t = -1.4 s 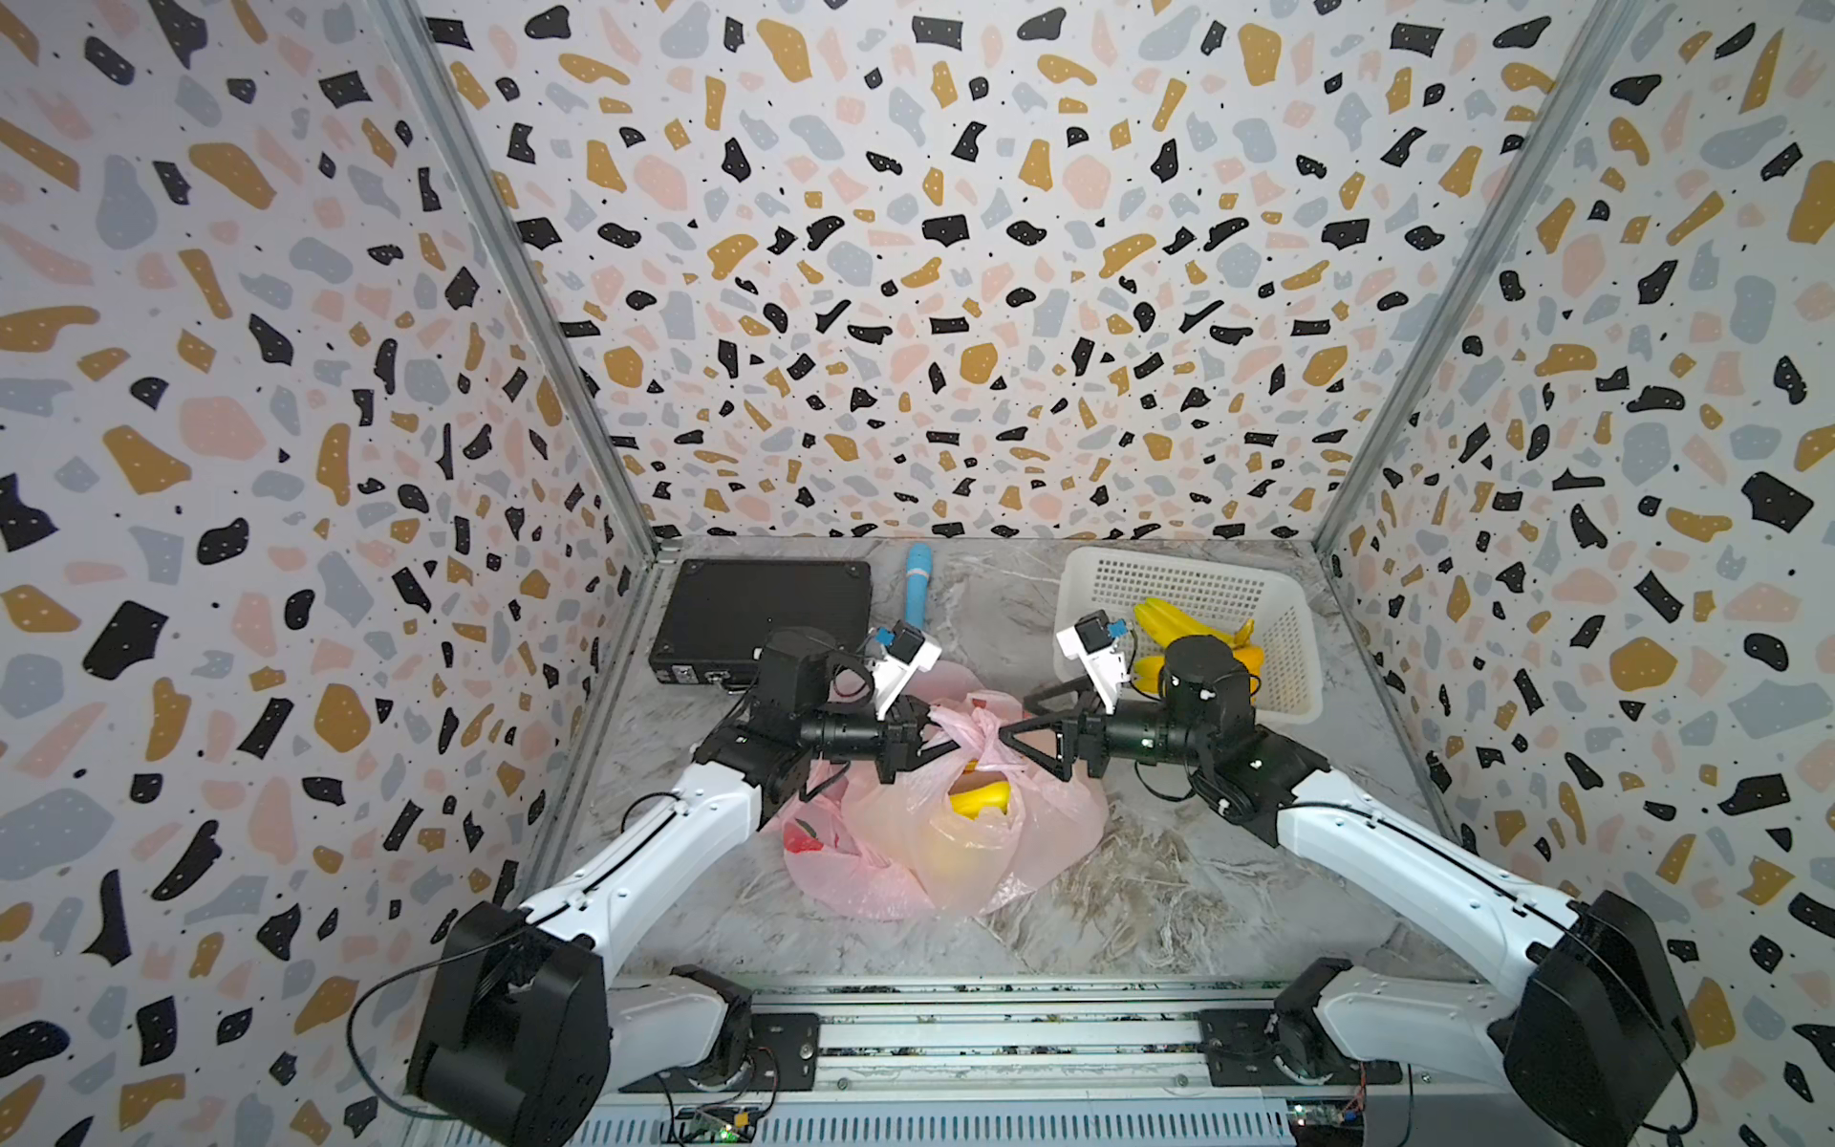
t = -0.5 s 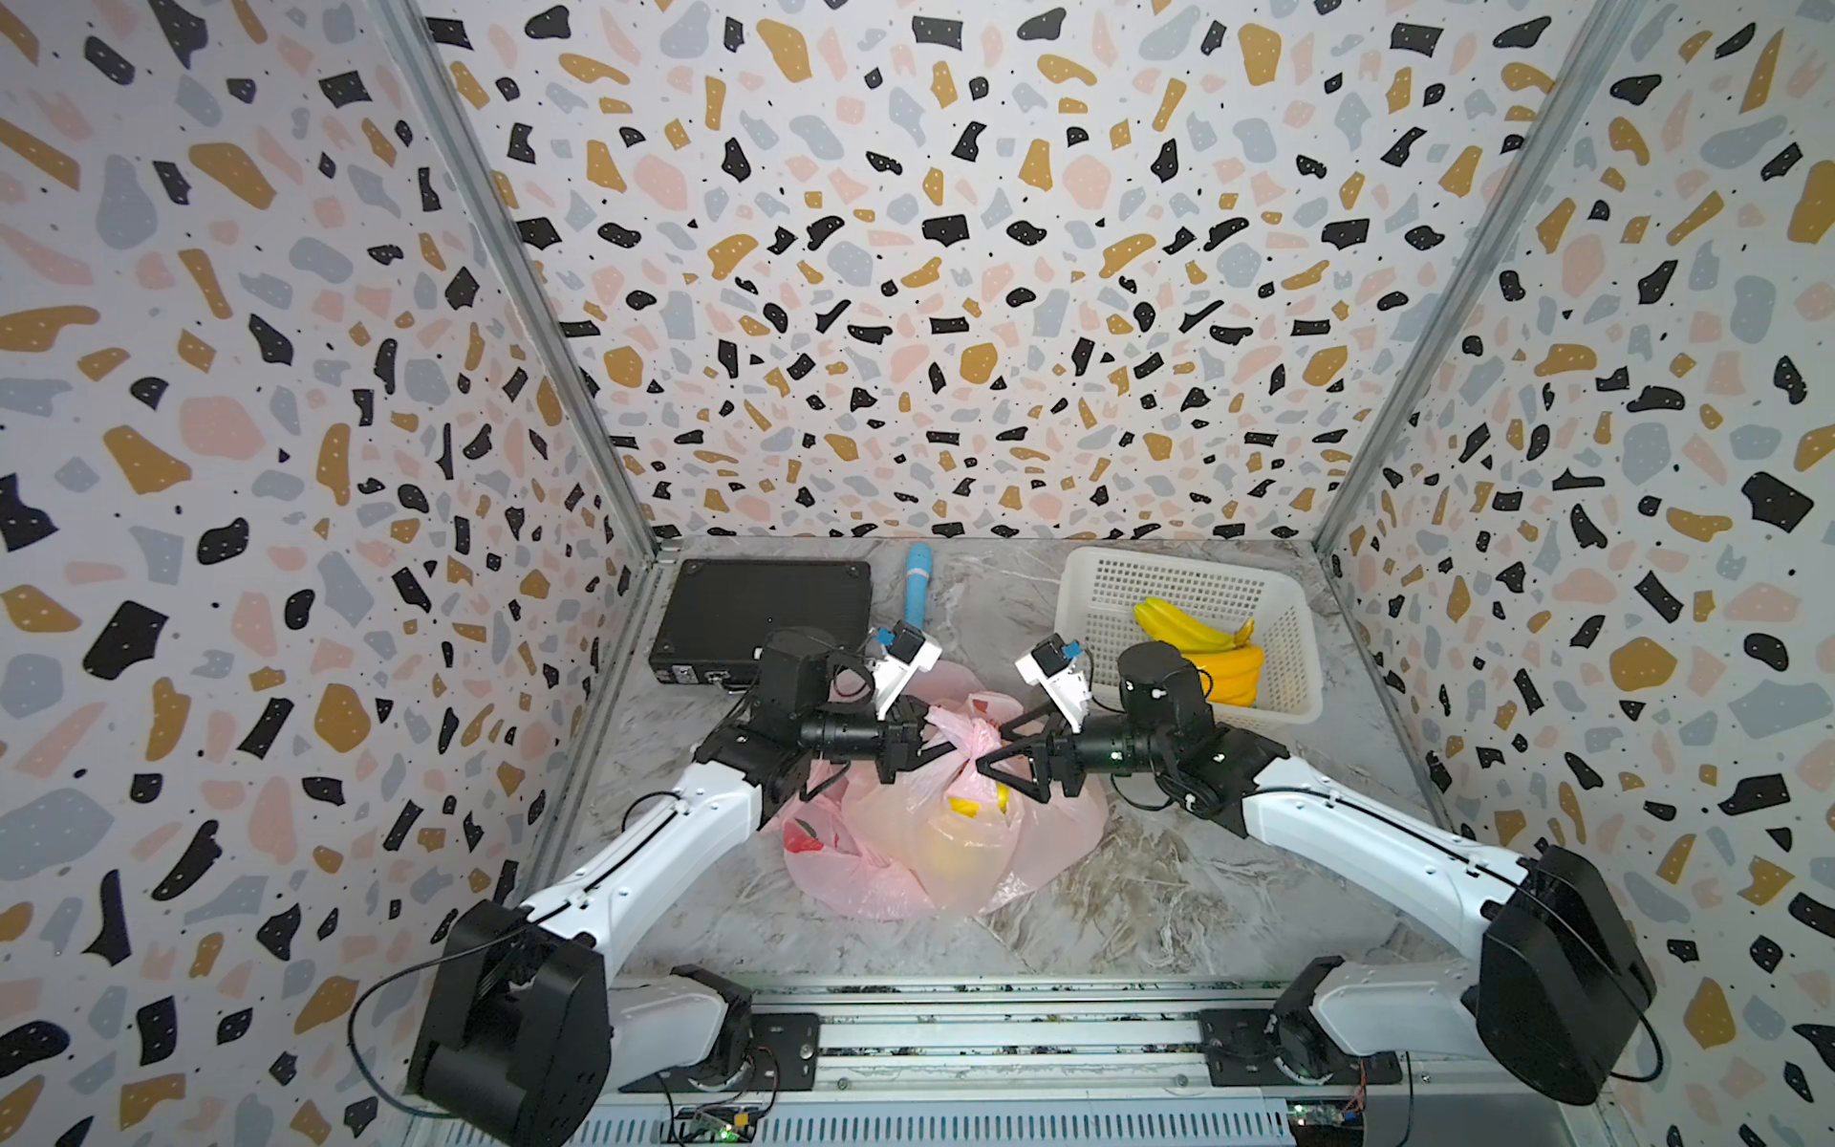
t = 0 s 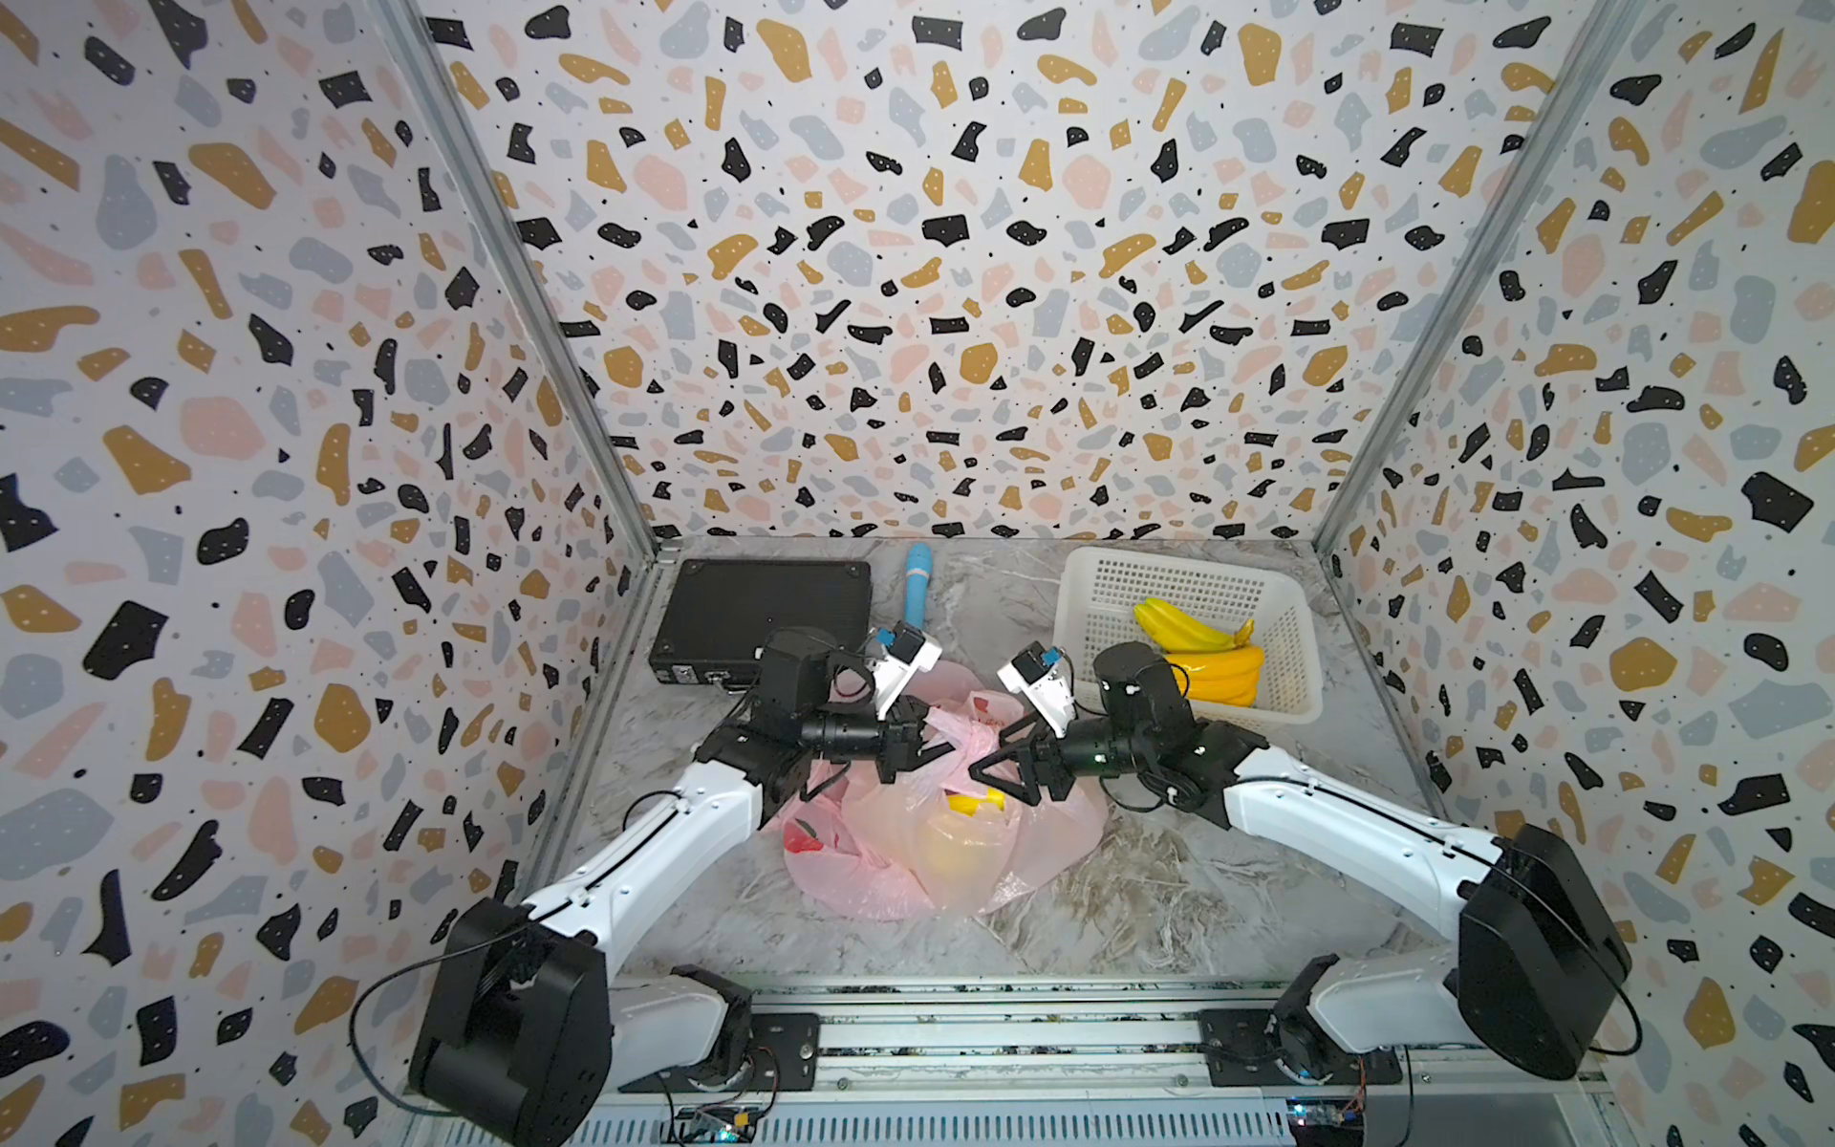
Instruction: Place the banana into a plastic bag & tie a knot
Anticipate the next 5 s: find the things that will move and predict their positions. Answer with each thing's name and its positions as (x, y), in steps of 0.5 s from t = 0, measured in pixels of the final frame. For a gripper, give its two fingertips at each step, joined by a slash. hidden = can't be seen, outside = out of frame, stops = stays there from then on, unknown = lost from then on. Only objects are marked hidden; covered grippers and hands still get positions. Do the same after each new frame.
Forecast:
pink plastic bag filled with bananas: (981, 806) (981, 805) (981, 804) (985, 797) (994, 786) (999, 775) (998, 767) (1009, 763) (1003, 768) (993, 760) (964, 755)
robot's left gripper: (973, 736)/(974, 737) (972, 733)/(973, 735) (958, 728)/(968, 738) (885, 733)/(932, 750) (909, 736)/(961, 770) (840, 677)/(901, 691) (945, 613)/(989, 623) (976, 687)/(1012, 702) (974, 693)/(1010, 711) (915, 681)/(960, 696) (860, 679)/(911, 681)
robot's right gripper: (971, 769)/(991, 743) (967, 767)/(981, 747) (986, 760)/(987, 760) (1009, 751)/(1010, 751) (1024, 724)/(1025, 724) (1040, 691)/(1040, 690) (1044, 676)/(1044, 676) (1040, 636)/(1040, 636) (996, 639)/(997, 639) (975, 620)/(975, 620) (964, 639)/(964, 638)

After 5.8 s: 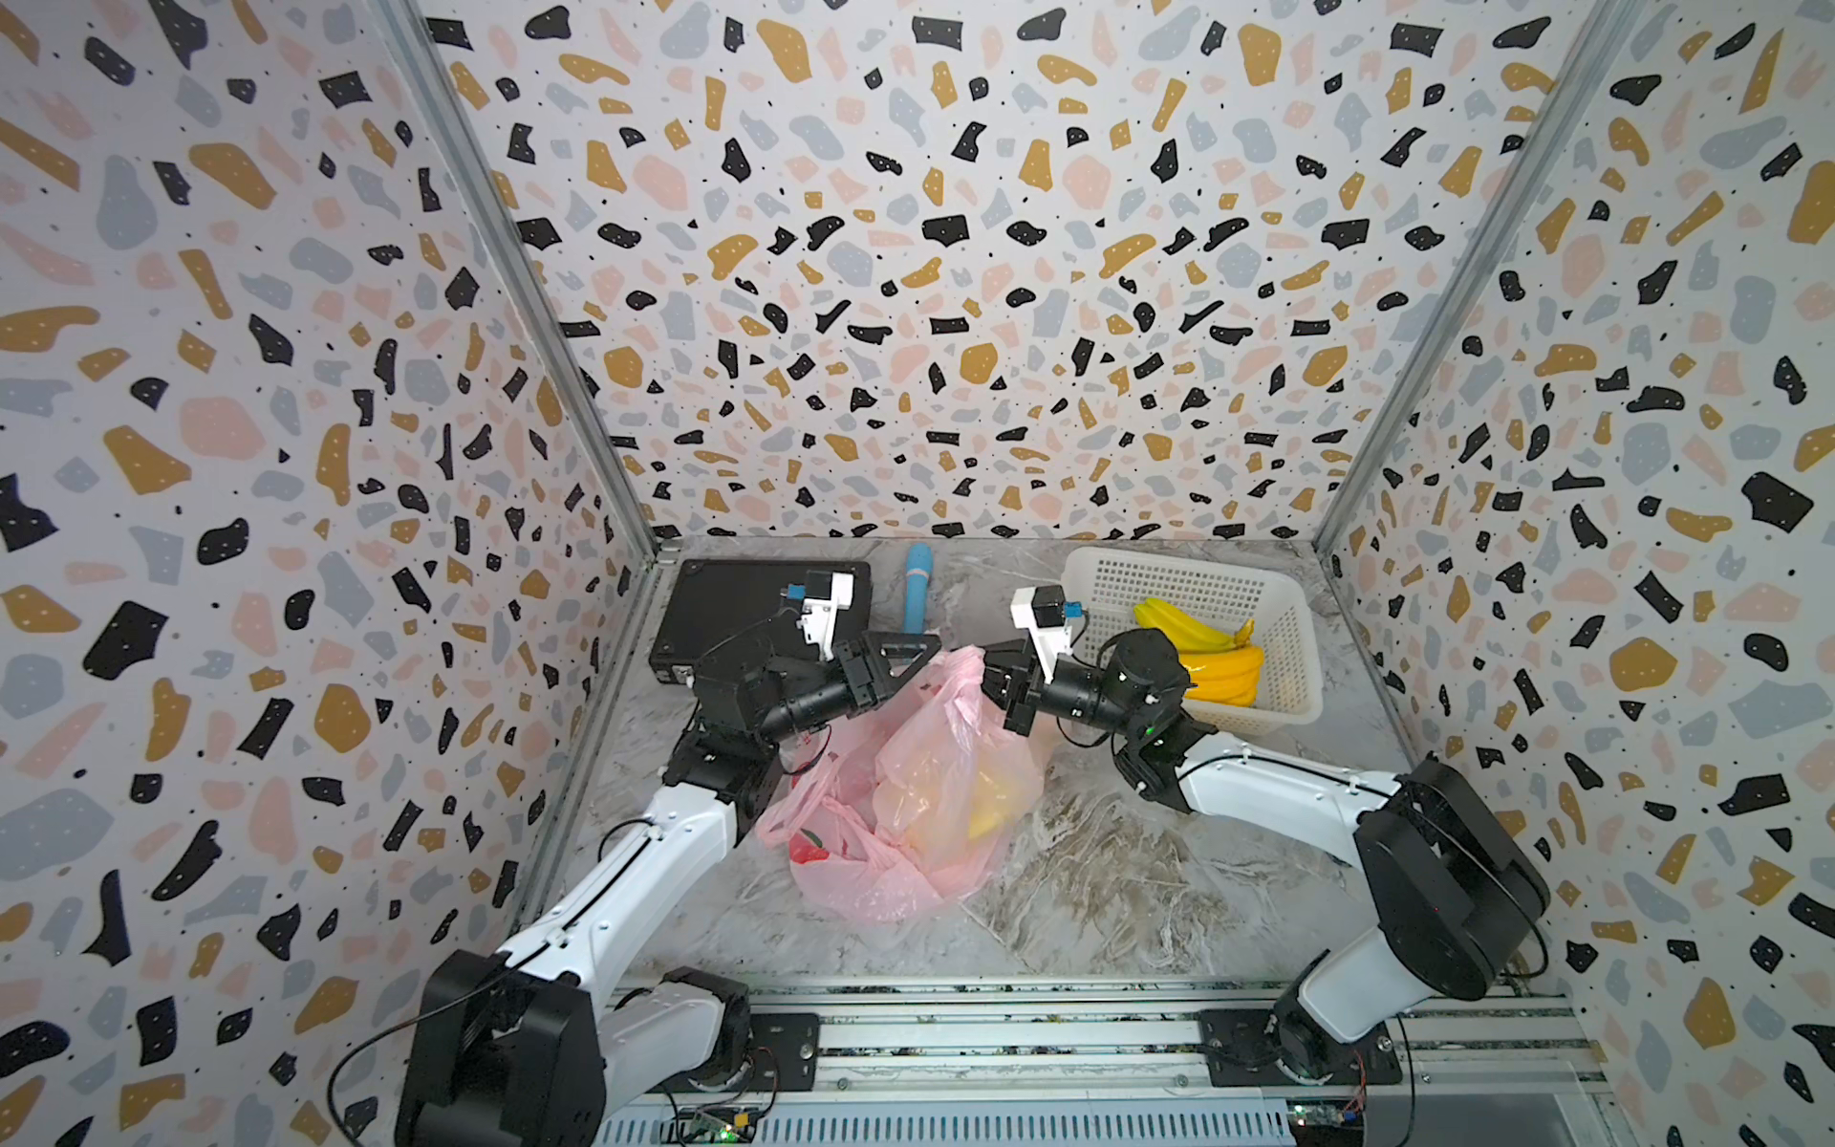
pink plastic bag filled with bananas: (955, 766) (955, 766) (955, 766) (955, 763) (950, 763) (940, 767) (935, 768) (956, 774) (981, 779) stops
robot's left gripper: (927, 654)/(939, 643) (928, 651)/(939, 641) (937, 653)/(938, 652) (930, 656)/(930, 655) (920, 660)/(921, 659) (920, 665)/(921, 664) (918, 668)/(919, 667) (888, 654)/(890, 653) (792, 681)/(794, 680) (872, 689)/(914, 672) (924, 704)/(930, 702)
robot's right gripper: (951, 659)/(951, 659) (949, 656)/(949, 656) (947, 653)/(947, 653) (981, 679)/(998, 657) (977, 765)/(1001, 726) (944, 743)/(976, 704) (944, 720)/(963, 700) (992, 703)/(993, 703) (1159, 784)/(1159, 784) (1124, 765)/(1124, 765) (1097, 755)/(1097, 755)

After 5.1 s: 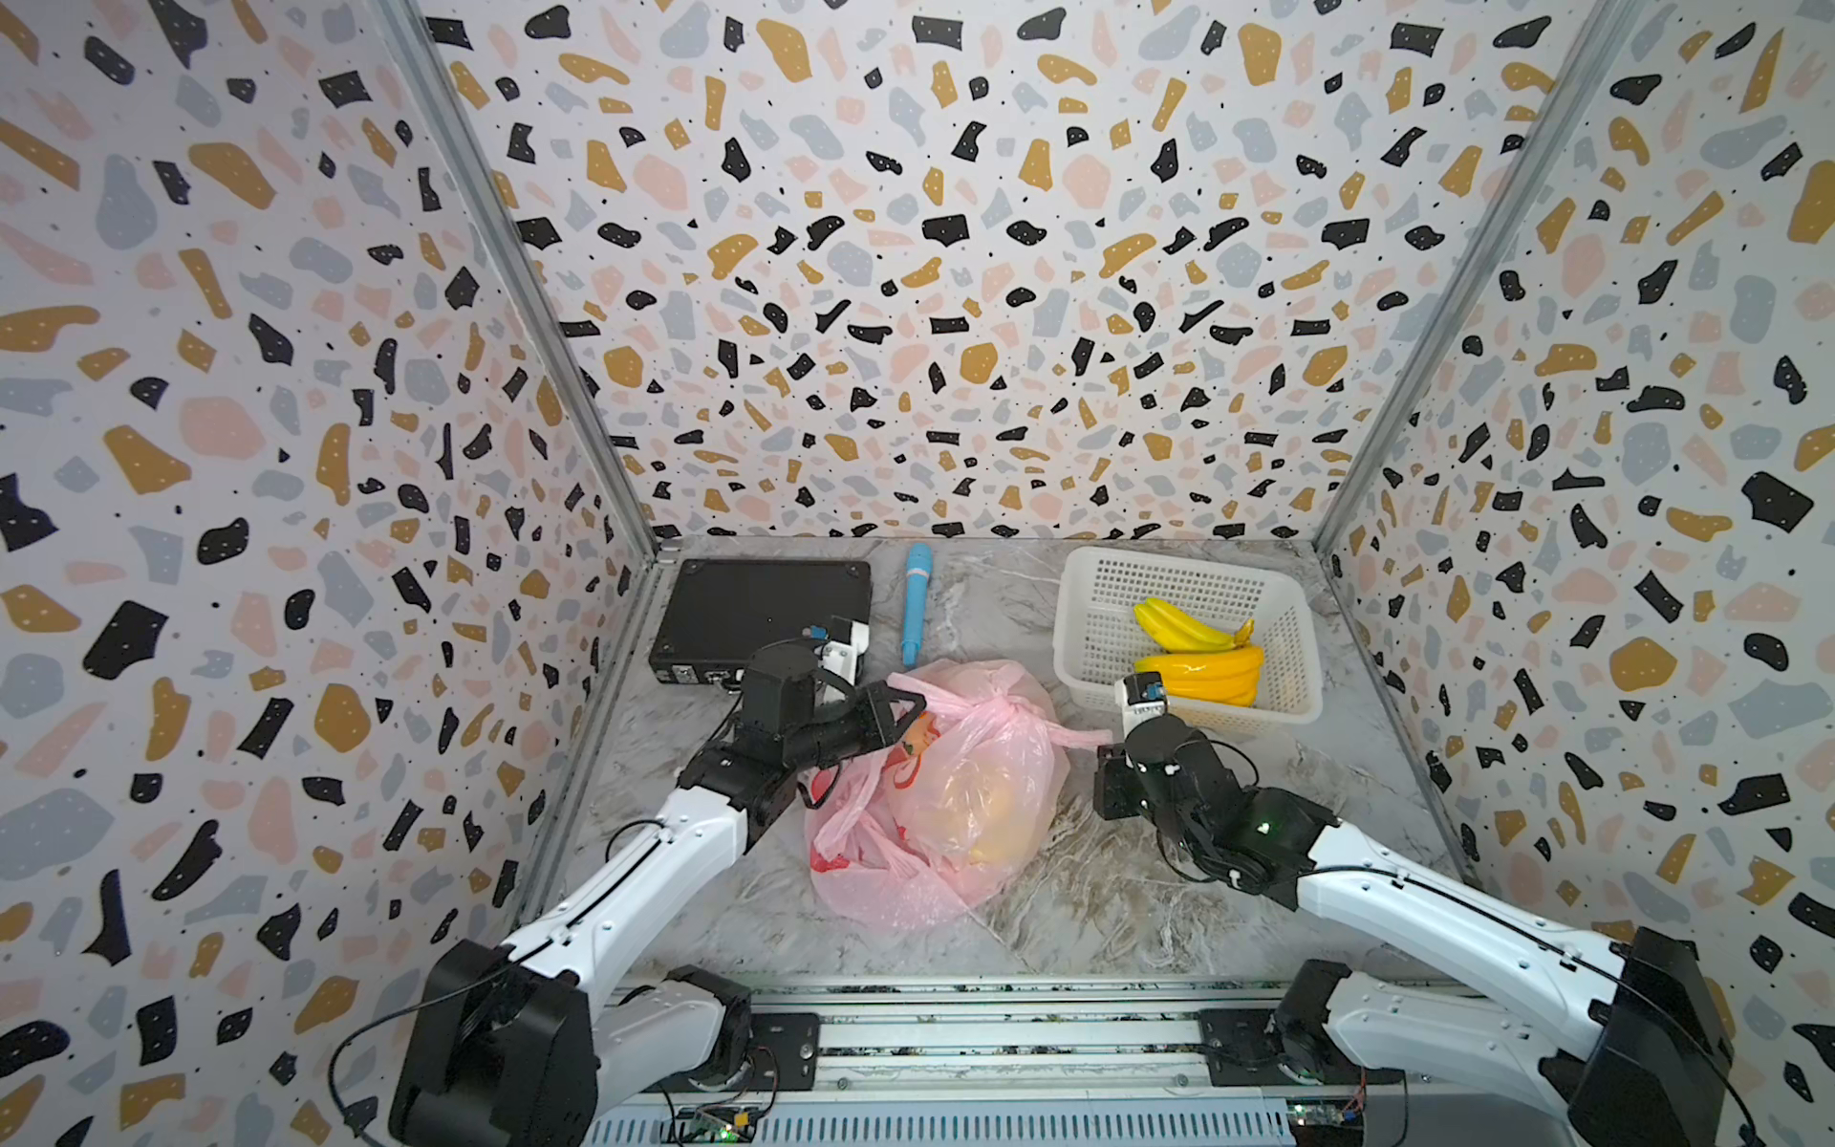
pink plastic bag filled with bananas: (983, 768) (990, 693) (903, 611) (900, 565) (955, 547) (940, 562) stops
robot's left gripper: (920, 700)/(922, 700) (891, 589)/(893, 588) (827, 476)/(830, 475) (845, 455)/(847, 454) (875, 461)/(876, 460) (829, 555)/(875, 529) (813, 712)/(881, 695) (812, 796)/(881, 784) (867, 783)/(890, 777) (862, 770)/(869, 768) (829, 769)/(889, 751)
robot's right gripper: (1100, 749)/(1100, 749) (1128, 667)/(1128, 667) (1014, 559)/(1014, 559) (1005, 478)/(1005, 478) (1024, 494)/(1024, 494) (1016, 534)/(1057, 536) (1065, 618)/(1120, 618) (994, 829)/(1033, 797) (962, 925)/(988, 889) (1008, 856)/(1008, 856) (1078, 795)/(1092, 790)

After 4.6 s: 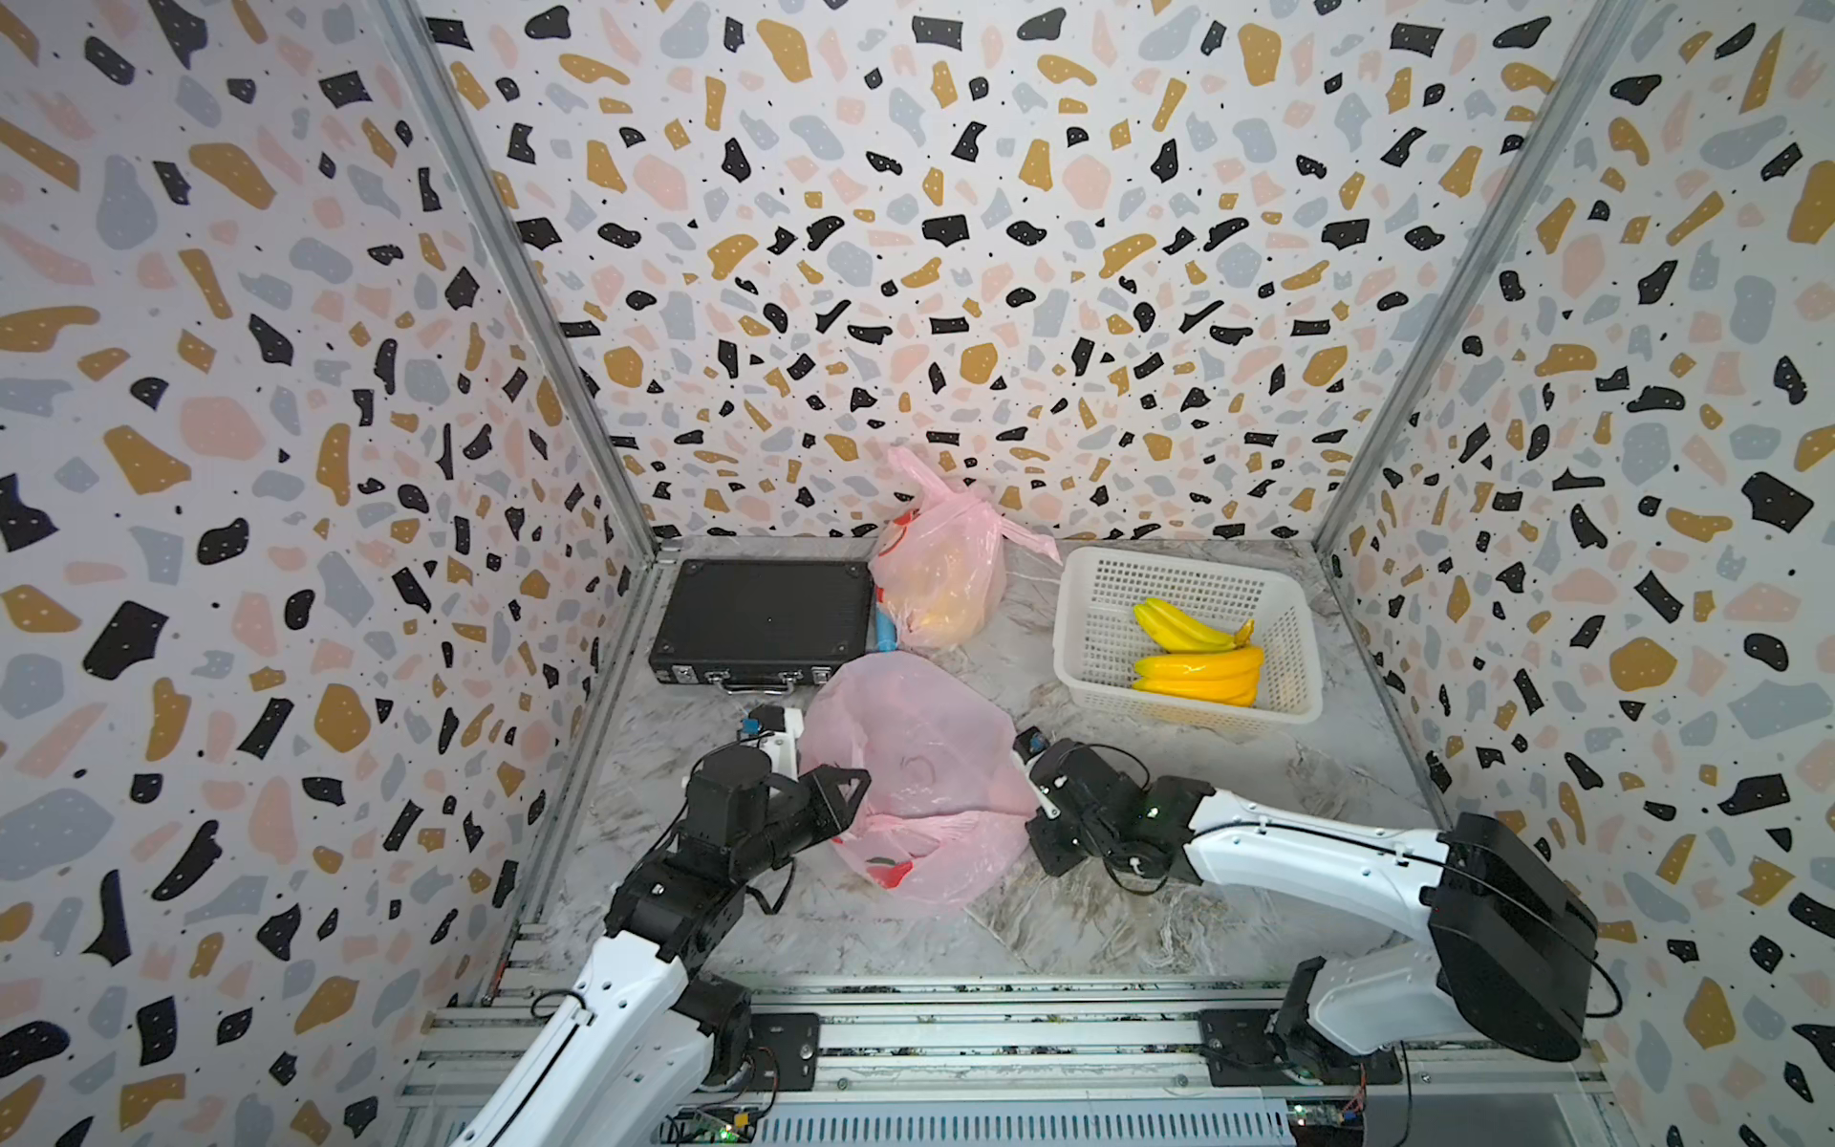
pink plastic bag with red print: (917, 780) (920, 780) (922, 780) (937, 768) (951, 749) (955, 731) (952, 731) (949, 737) (949, 743) stops
robot's left gripper: (860, 779)/(868, 775) (812, 767)/(882, 758) (808, 787)/(893, 815) (790, 774)/(878, 796) (842, 779)/(924, 807) (938, 775)/(998, 845) (970, 768)/(1007, 846) (951, 759)/(953, 762) (842, 639)/(845, 639) (880, 683)/(883, 683) (892, 692)/(895, 691)
robot's right gripper: (1036, 822)/(1036, 822) (1054, 794)/(1078, 785) (966, 889)/(1008, 829) (988, 866)/(1000, 853) (1032, 783)/(1032, 783) (1042, 741)/(1042, 741) (1040, 745)/(1040, 745) (1041, 763)/(1041, 763) (1058, 785)/(1058, 784) (1053, 772)/(1082, 748) (1005, 776)/(1065, 740)

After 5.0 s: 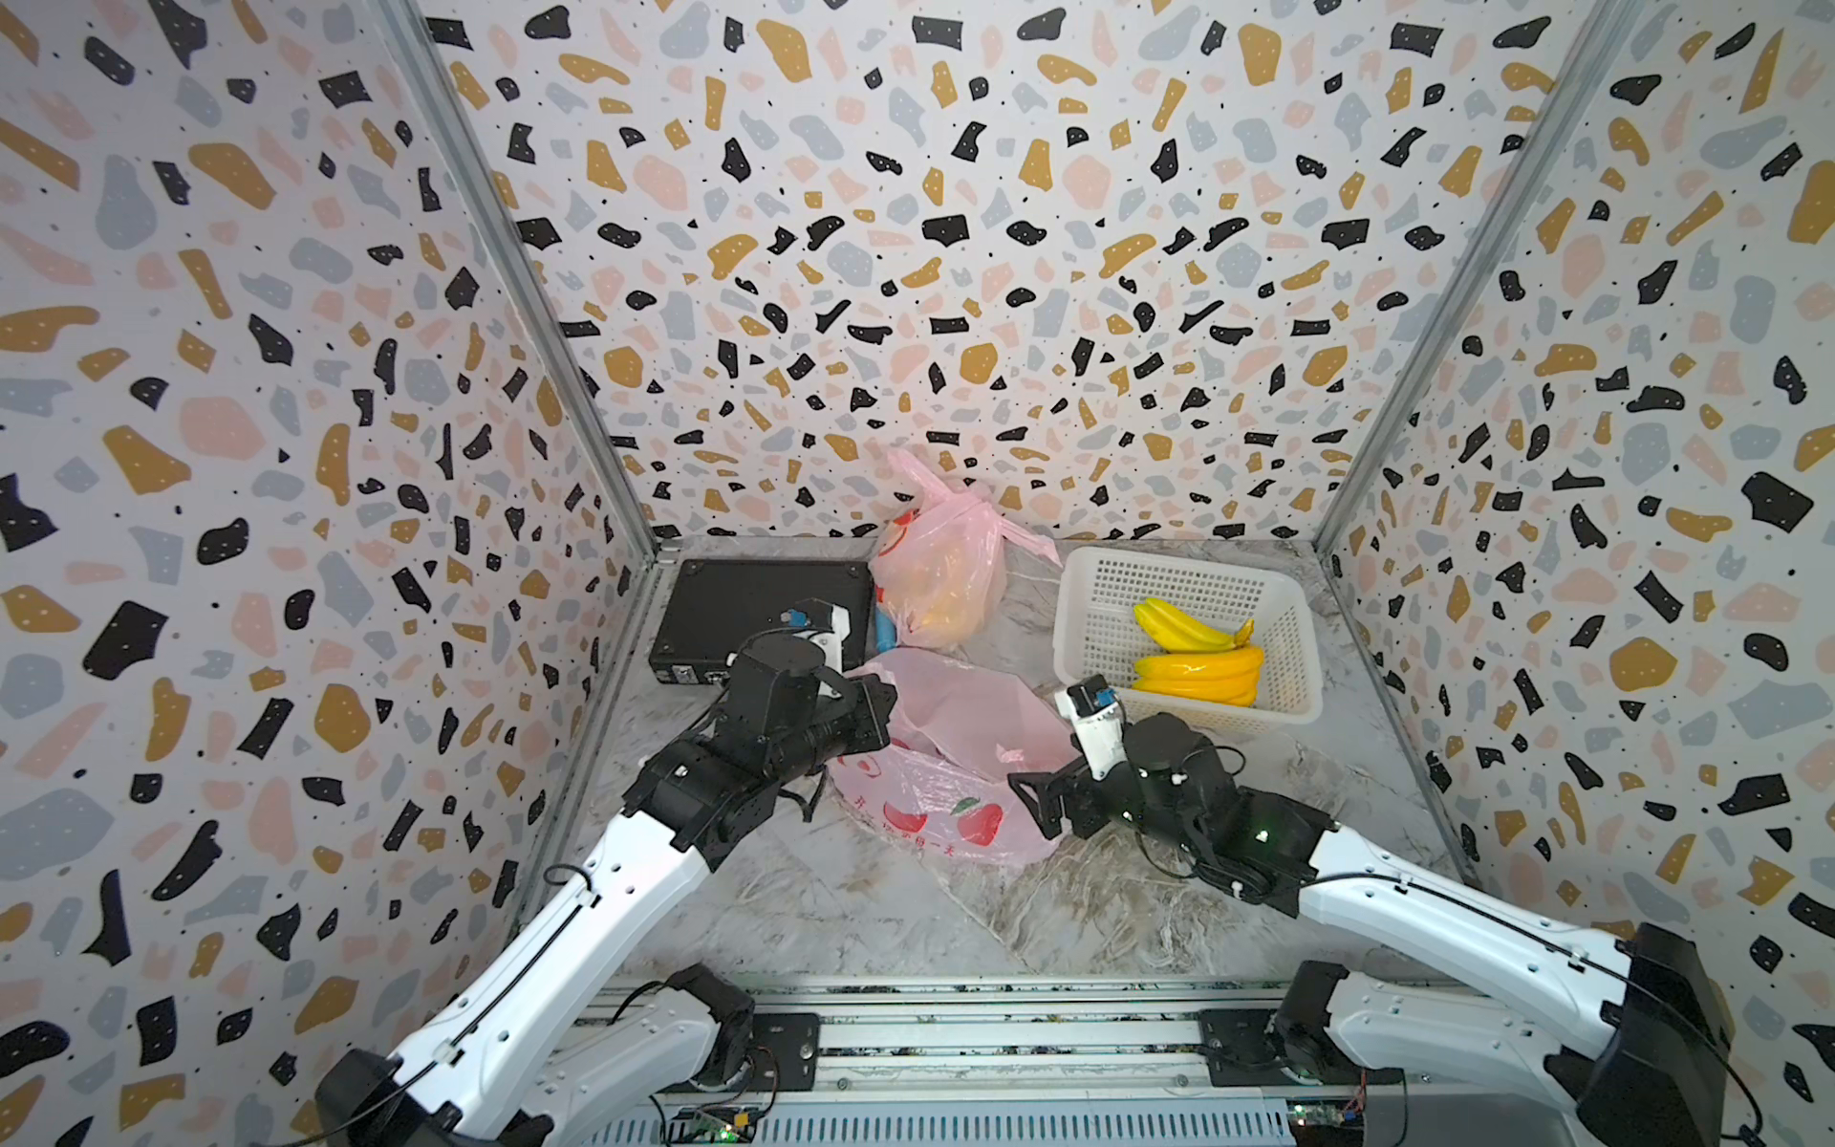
robot's left gripper: (891, 692)/(894, 691) (891, 687)/(893, 686) (810, 666)/(813, 665) (847, 657)/(849, 656) (848, 680)/(850, 679) (879, 664)/(881, 664) (883, 662)/(884, 662) (871, 673)/(873, 672) stops
robot's right gripper: (1010, 776)/(1068, 741) (985, 739)/(1038, 720) (1096, 713)/(1096, 713) (1092, 744)/(1092, 744) (1082, 814)/(1082, 814) (1077, 754)/(1096, 737) (965, 765)/(965, 765) (952, 775)/(998, 759) (971, 770)/(1023, 747) (1055, 689)/(1115, 677) (1171, 616)/(1242, 646)

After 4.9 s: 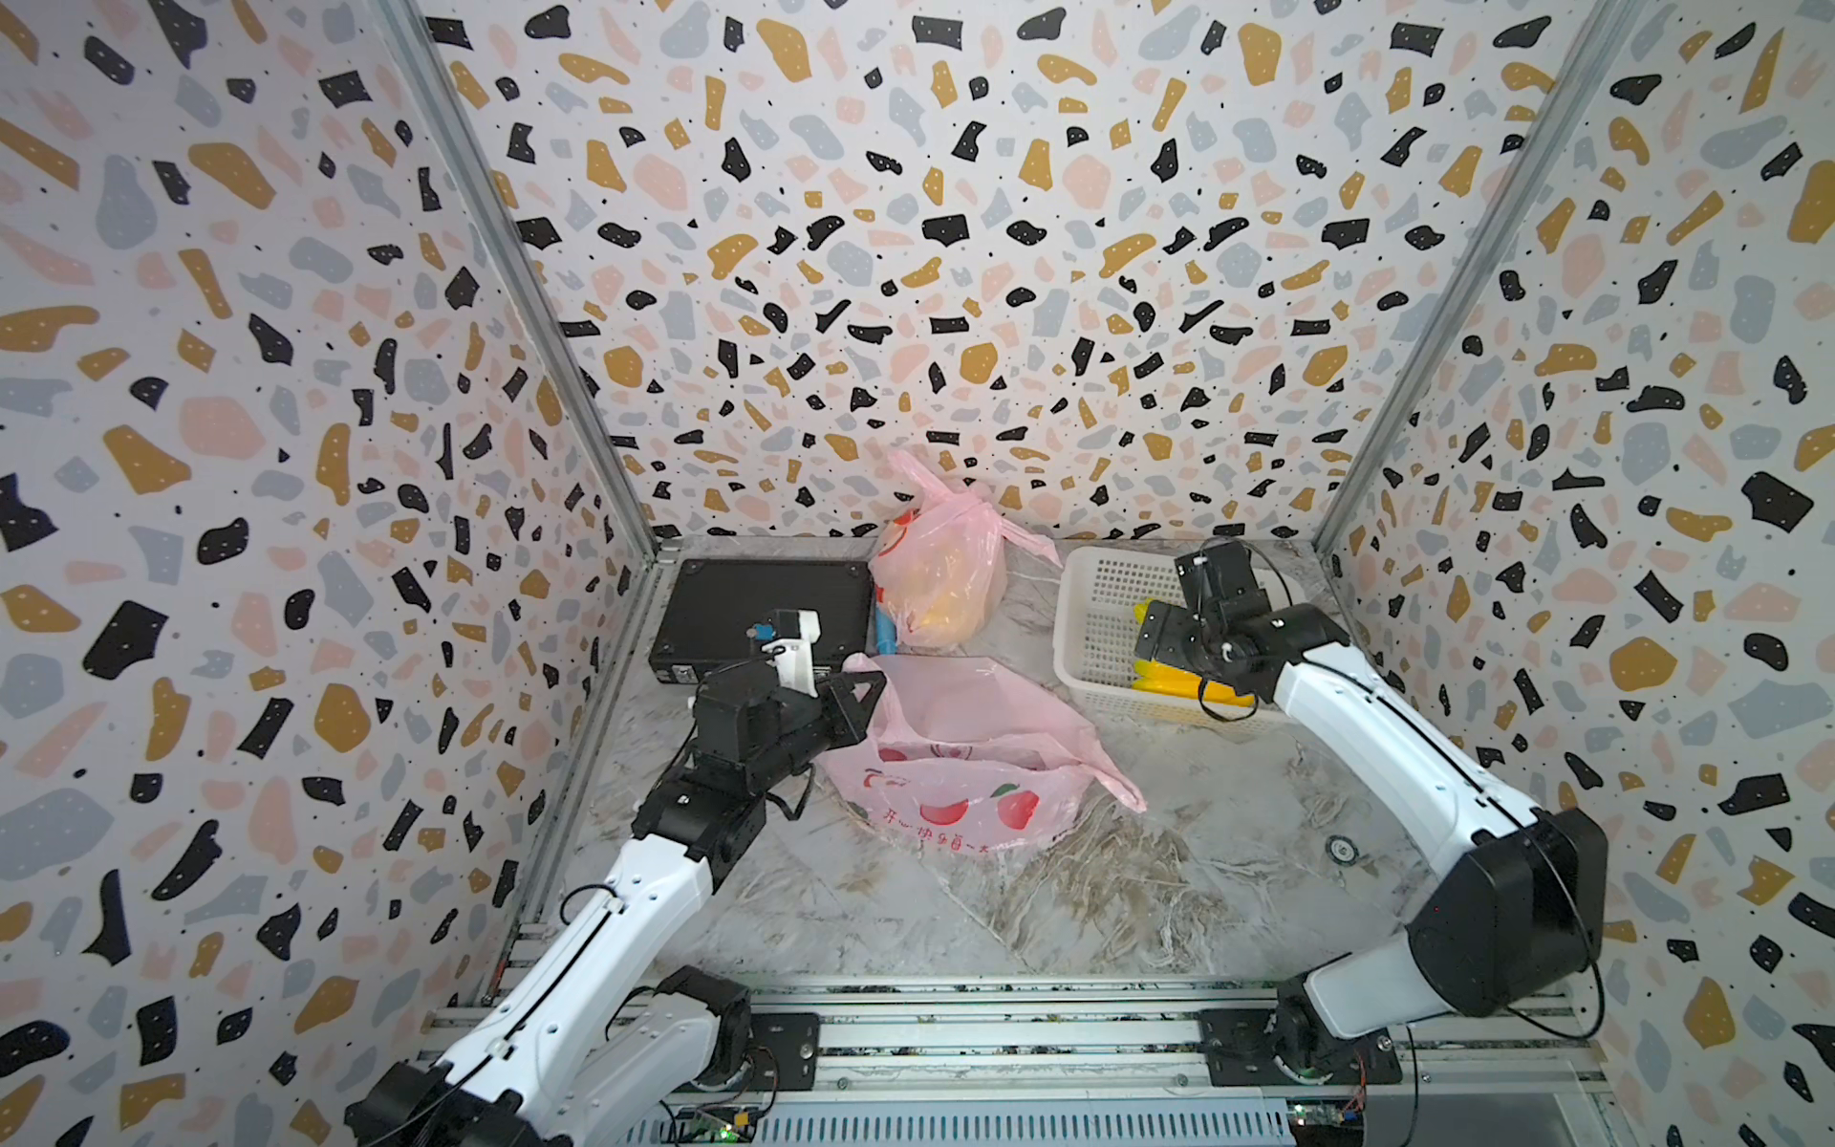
large yellow banana bunch: (1198, 674) (1198, 674) (1198, 677) (1193, 682) (1193, 668) (1198, 639) (1135, 622) (1006, 743) (991, 782) (977, 791) (972, 768)
small yellow banana bunch: (1190, 625) (1190, 625) (1190, 625) (1174, 633) (1138, 648) stops
robot's right gripper: (1152, 628)/(1223, 655) (1211, 628)/(1278, 663) (1194, 646)/(1250, 676) (1185, 654)/(1235, 684) (1201, 668)/(1220, 680) (1210, 639)/(1230, 652) (1144, 612)/(1161, 617) (1008, 714)/(1017, 707) (988, 771)/(997, 762) (974, 767)/(987, 766) (973, 743)/(989, 745)

